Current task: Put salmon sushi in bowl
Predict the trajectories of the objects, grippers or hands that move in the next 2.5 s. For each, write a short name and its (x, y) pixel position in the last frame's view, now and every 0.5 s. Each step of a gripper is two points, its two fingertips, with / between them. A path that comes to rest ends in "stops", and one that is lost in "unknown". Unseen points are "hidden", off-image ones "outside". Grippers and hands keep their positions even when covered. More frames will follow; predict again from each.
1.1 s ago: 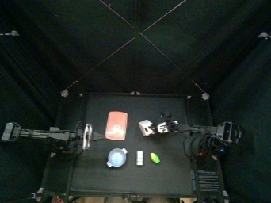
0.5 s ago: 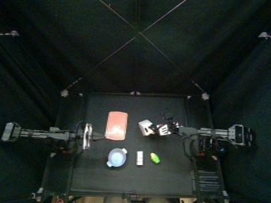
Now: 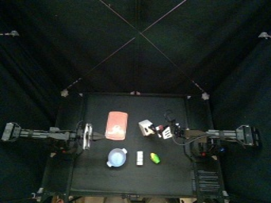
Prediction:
salmon sushi: (160, 128) (141, 139) (123, 149) (119, 151) (118, 152) (116, 157)
robot's right gripper: (156, 132)/(161, 129) (138, 146)/(141, 139) (122, 154)/(124, 148) (115, 157)/(118, 150) stops

